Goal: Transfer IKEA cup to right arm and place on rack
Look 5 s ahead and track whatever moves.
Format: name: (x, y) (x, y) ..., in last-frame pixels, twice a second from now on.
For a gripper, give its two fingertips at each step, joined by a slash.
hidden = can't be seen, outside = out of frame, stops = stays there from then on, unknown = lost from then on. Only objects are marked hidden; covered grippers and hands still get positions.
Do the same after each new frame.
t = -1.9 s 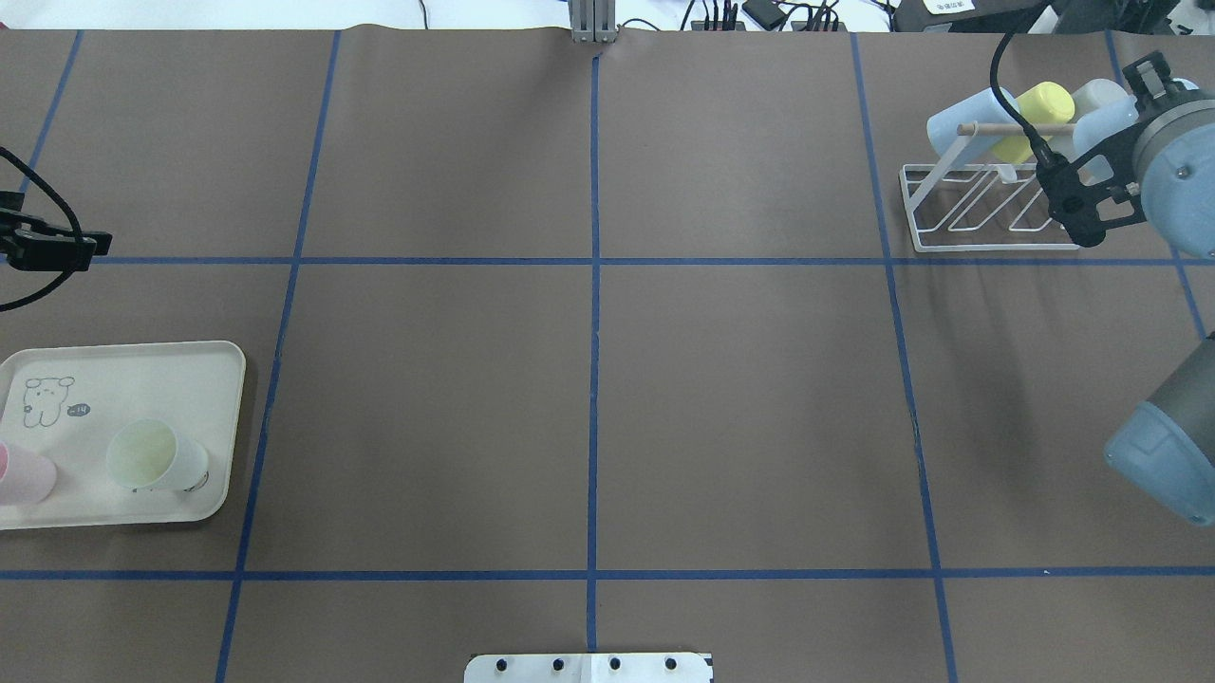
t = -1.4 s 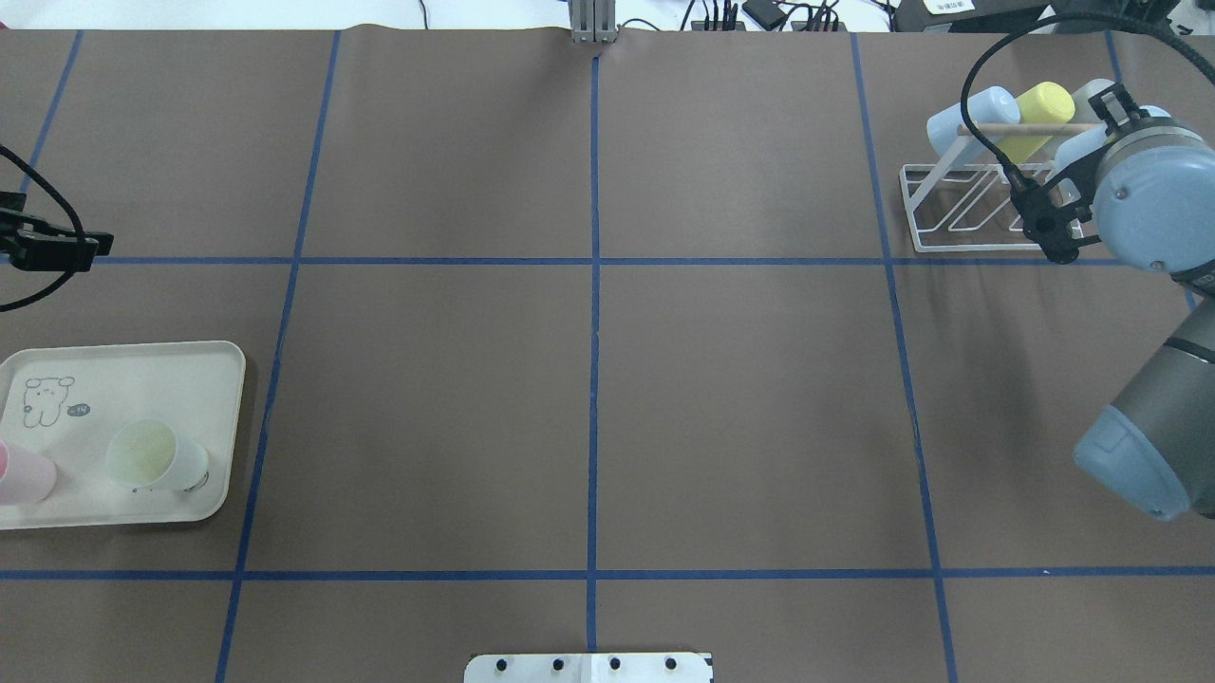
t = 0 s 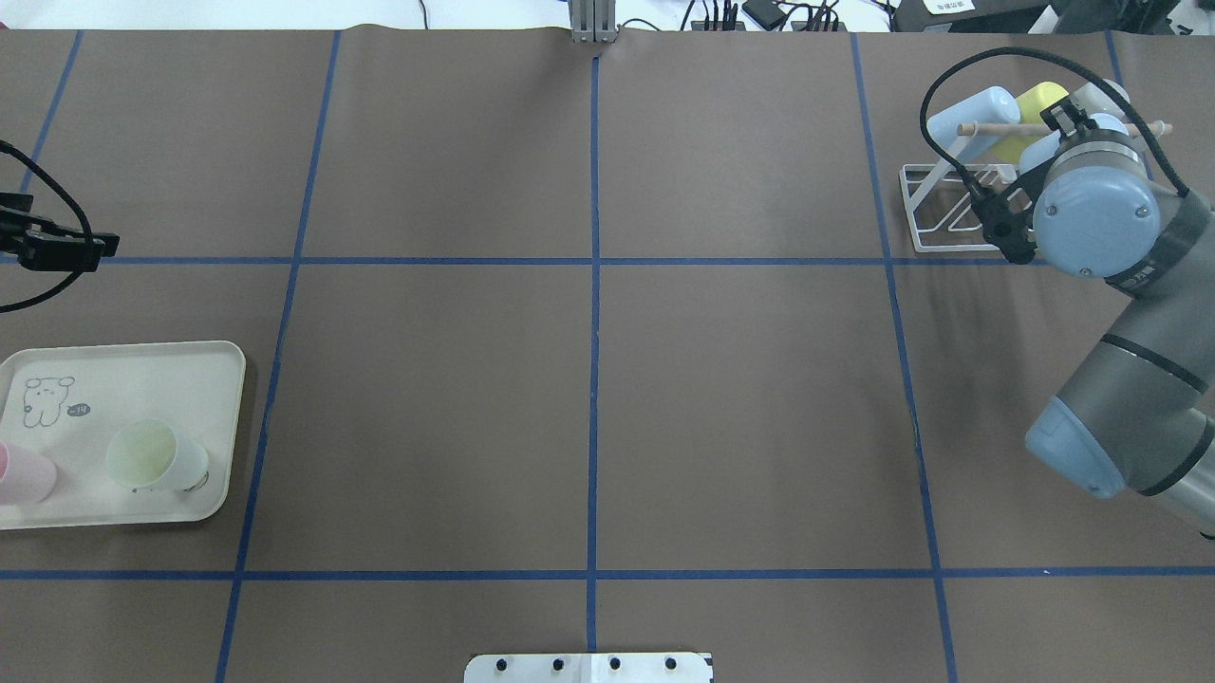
light blue cup: (1063, 148) (1063, 152) (1063, 156) (1045, 187) hidden hidden (1042, 192) stops
robot's left gripper: (32, 207)/(112, 245) (33, 206)/(112, 244) (33, 205)/(112, 244) (34, 205)/(113, 244) (36, 207)/(113, 246) (38, 232)/(108, 271) (79, 323)/(135, 363) (82, 401)/(135, 438) (78, 412)/(131, 447) (101, 416)/(142, 444) (120, 423)/(137, 434)
robot's right gripper: (1109, 166)/(1076, 121) (1110, 167)/(1077, 123) (1111, 170)/(1076, 124) (1107, 177)/(1065, 115) (1035, 198)/(1023, 124) (935, 229)/(964, 153) (836, 290)/(880, 226) (809, 326)/(851, 265) stops

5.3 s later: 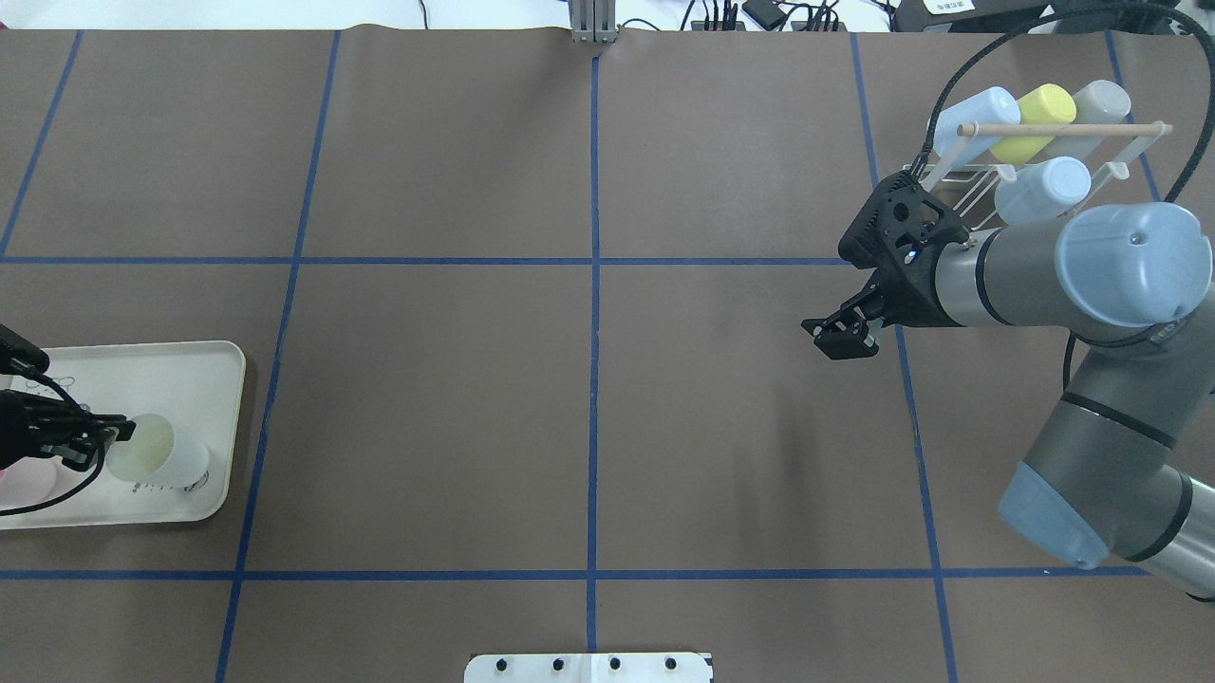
cream white cup: (156, 452) (184, 428) (245, 381) (306, 335) (378, 346) (452, 368) (525, 389) (530, 407) (533, 418) (536, 419) (545, 403)
robot's left gripper: (124, 425)/(133, 431) (131, 425)/(132, 426) (136, 387)/(137, 388) (243, 328)/(244, 329) (362, 312)/(363, 312) (452, 352)/(453, 352) (479, 382)/(480, 382) (486, 406)/(487, 405) (491, 414)/(492, 414) (492, 415)/(493, 415) (475, 407)/(495, 402)
robot's right gripper: (807, 327)/(848, 265) (808, 327)/(848, 265) (795, 334)/(835, 272) (736, 376)/(769, 308) (618, 427)/(650, 353) (558, 460)/(593, 381) (542, 472)/(575, 389) (540, 474)/(572, 390) (537, 475)/(569, 390) (536, 469)/(564, 395) (542, 448)/(567, 387)

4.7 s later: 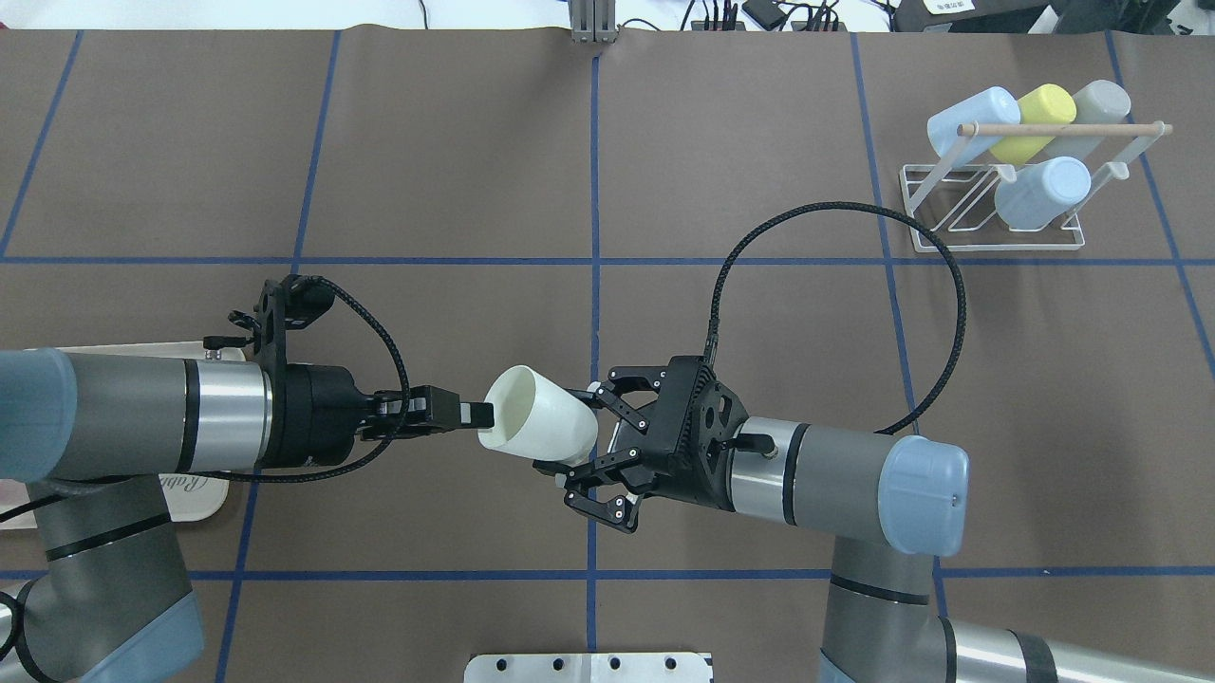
cream white cup: (537, 417) (551, 391) (605, 335) (675, 256) (776, 199) hidden hidden hidden hidden (1050, 154) (1048, 156)
robot's left gripper: (492, 414)/(493, 414) (439, 391)/(475, 383) (259, 340)/(307, 352) (103, 303)/(152, 334) stops
robot's right gripper: (538, 459)/(562, 397) (550, 435)/(576, 375) (600, 377)/(630, 327) (671, 294)/(701, 241) (781, 241)/(805, 185) (909, 188)/(920, 126) (1045, 154)/(1032, 91) (1080, 169)/(1062, 111) (1078, 178)/(1059, 122) (1073, 181)/(1054, 126) (1070, 187)/(1050, 132)

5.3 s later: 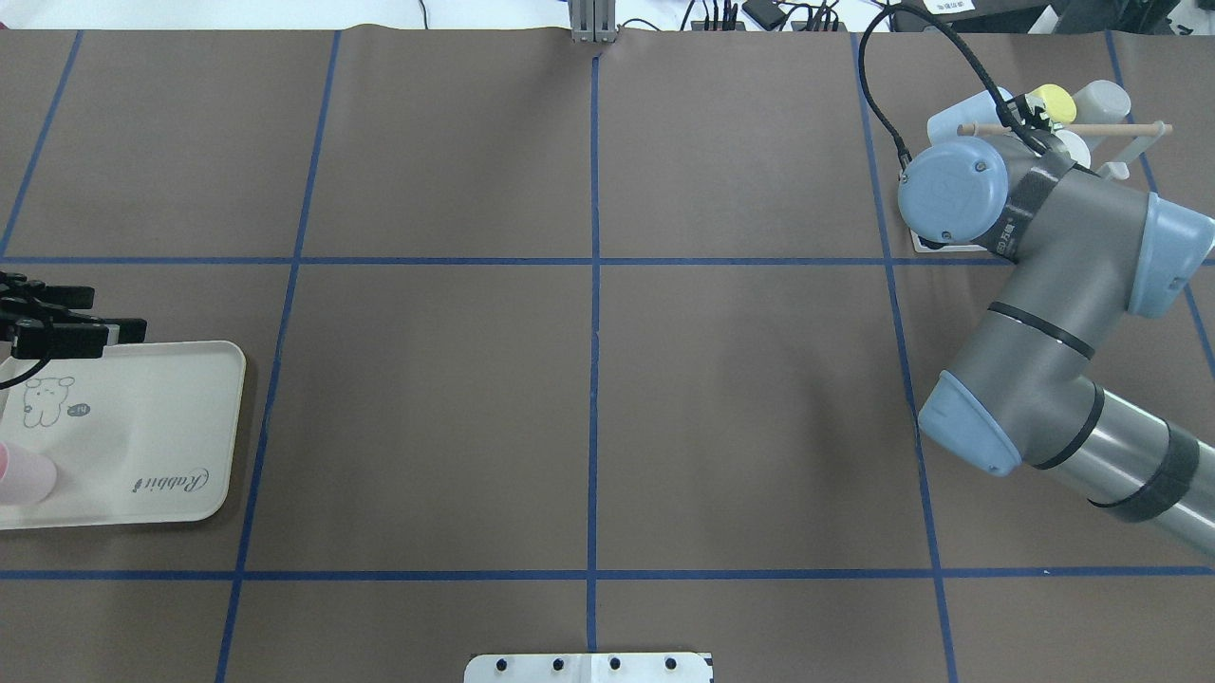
cream white cup: (1046, 157) (1030, 158) (1016, 168) (994, 191) (987, 195) hidden hidden hidden hidden hidden hidden
pink cup: (11, 474) (11, 474) (11, 474) (11, 474) (11, 474) (11, 474) (11, 474) (11, 474) (11, 474) (11, 473) (28, 452)
robot's left gripper: (96, 299)/(145, 330) (96, 299)/(145, 330) (95, 302)/(144, 332) (96, 302)/(144, 332) (95, 302)/(144, 333) (59, 316)/(109, 346) outside outside outside outside outside
robot's right gripper: (1068, 188)/(1048, 135) (1051, 188)/(1032, 136) (1035, 202)/(1015, 152) (1024, 212)/(1001, 159) (1011, 208)/(985, 141) (944, 218)/(939, 139) (854, 245)/(882, 165) (781, 255)/(830, 183) (736, 273)/(791, 207) (734, 281)/(788, 216) (734, 286)/(788, 221)

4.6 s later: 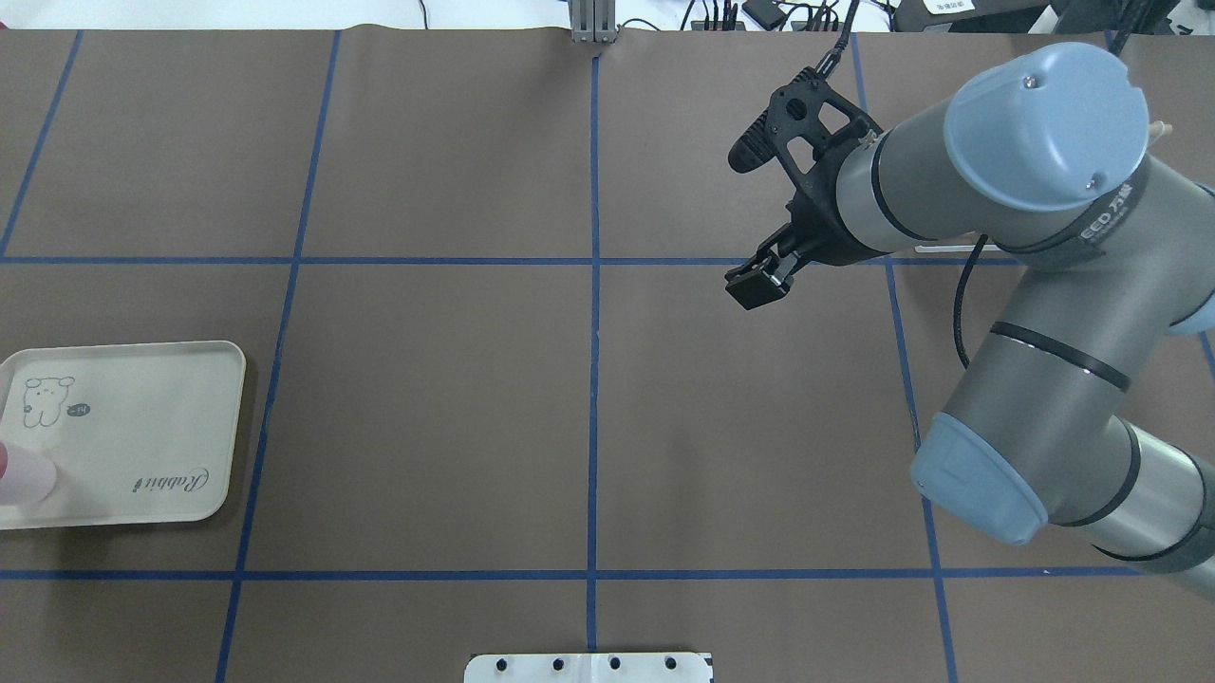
pink cup: (11, 472) (31, 448) (66, 409) (170, 335) (293, 295) (406, 302) (498, 318) (531, 329) (537, 341) (543, 351) (545, 353)
robot's left gripper: outside outside (29, 388)/(30, 389) (130, 314)/(131, 314) (252, 277)/(253, 277) (386, 289)/(386, 289) (458, 314)/(459, 313) (497, 326)/(498, 326) (505, 343)/(506, 343) stops
robot's right gripper: (734, 282)/(788, 217) (733, 287)/(787, 223) (713, 301)/(764, 237) (651, 323)/(695, 258) (594, 367)/(628, 299) (572, 402)/(600, 330) (557, 412)/(584, 336) (551, 414)/(578, 337) (549, 411)/(578, 334) stops

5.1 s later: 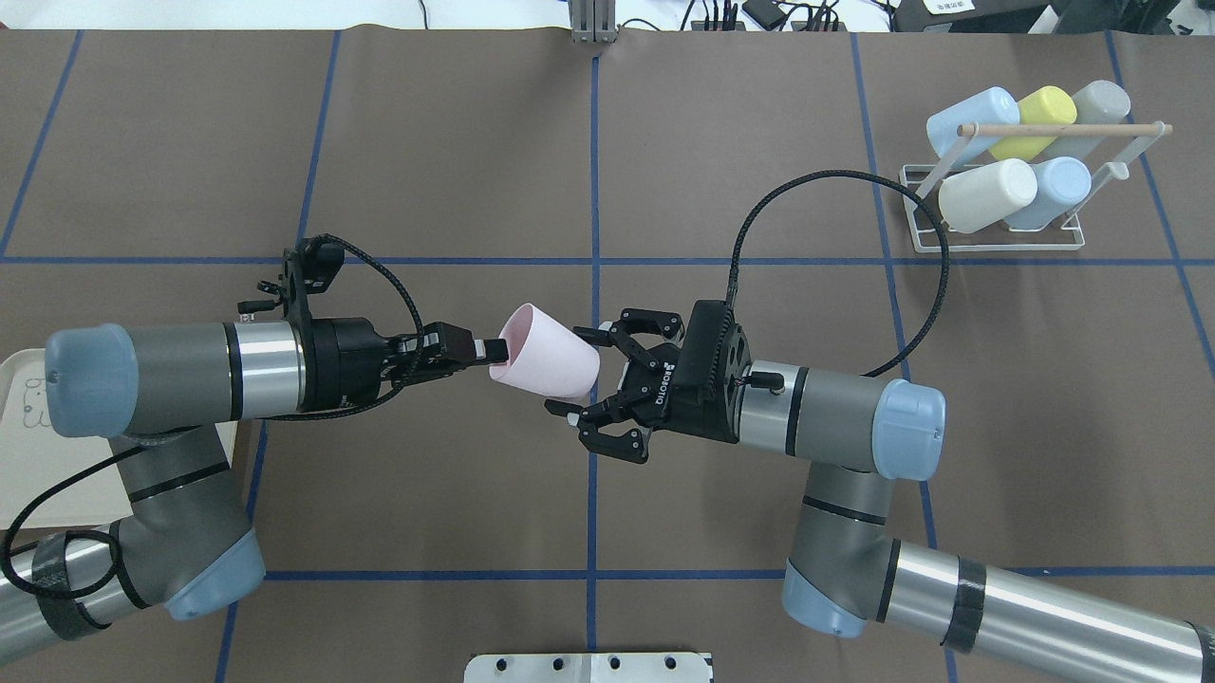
pink cup: (545, 353) (547, 355) (571, 332) (643, 286) (786, 224) (942, 225) (1101, 217) (1181, 185) (1158, 158) (1143, 152) (1143, 157)
robot's left gripper: (506, 350)/(507, 350) (503, 350)/(509, 347) (438, 341)/(473, 327) (277, 313)/(317, 319) (45, 265)/(90, 297) outside outside stops
robot's right gripper: (546, 405)/(572, 336) (548, 399)/(569, 343) (572, 377)/(593, 323) (655, 302)/(681, 257) (786, 258)/(809, 204) (1015, 265)/(1026, 201) (1211, 254)/(1201, 190) outside (1212, 166)/(1185, 112) stops

